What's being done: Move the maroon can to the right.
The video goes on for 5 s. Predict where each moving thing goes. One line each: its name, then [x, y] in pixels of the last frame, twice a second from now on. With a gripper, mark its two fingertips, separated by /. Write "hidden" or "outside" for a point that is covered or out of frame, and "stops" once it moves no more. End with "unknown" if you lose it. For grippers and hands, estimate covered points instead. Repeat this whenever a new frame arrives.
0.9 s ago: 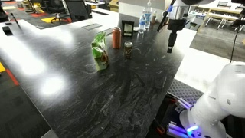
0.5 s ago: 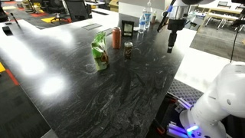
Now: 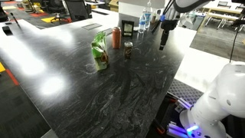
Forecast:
maroon can: [128, 50] [128, 50] [128, 50] [128, 50] [128, 50] [128, 50] [128, 50] [130, 48] [138, 45] [149, 42] [155, 42]
gripper: [162, 44]/[162, 50] [148, 41]/[146, 47] [142, 40]/[139, 45] [136, 43]/[134, 48] [132, 43]/[130, 48] [129, 44]/[128, 49] [129, 47]/[128, 50] [129, 47]/[128, 50] [138, 42]/[137, 45] [152, 40]/[151, 43] [159, 41]/[158, 44]

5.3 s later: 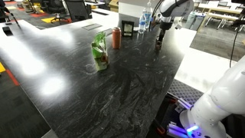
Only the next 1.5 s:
gripper: [159, 41]/[158, 44] [159, 38]/[158, 43] [160, 36]/[159, 42] [164, 32]/[163, 38]

